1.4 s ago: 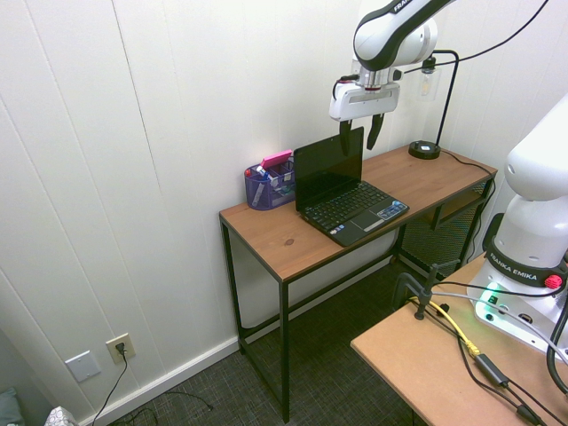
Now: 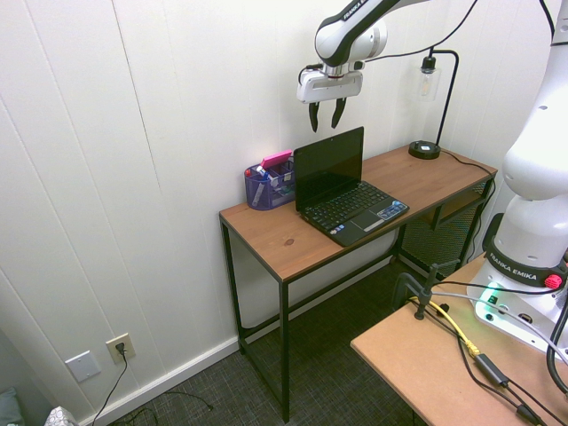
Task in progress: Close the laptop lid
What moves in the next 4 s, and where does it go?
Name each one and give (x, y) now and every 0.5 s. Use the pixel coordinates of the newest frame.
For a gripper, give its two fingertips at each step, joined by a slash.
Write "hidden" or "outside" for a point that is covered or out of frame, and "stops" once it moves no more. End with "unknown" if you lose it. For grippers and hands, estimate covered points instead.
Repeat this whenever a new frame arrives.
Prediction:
black laptop: (344, 189) (344, 189) (344, 189) (345, 189) (347, 191) (352, 201) (354, 208) (354, 211) (354, 213)
robot gripper: (315, 131)/(334, 128) (319, 135)/(329, 133) (322, 139)/(326, 138) (326, 144)/(329, 143) (336, 149)/(339, 148) (350, 170)/(352, 169) (360, 186)/(363, 185) (362, 201)/(365, 200) (363, 209)/(366, 209)

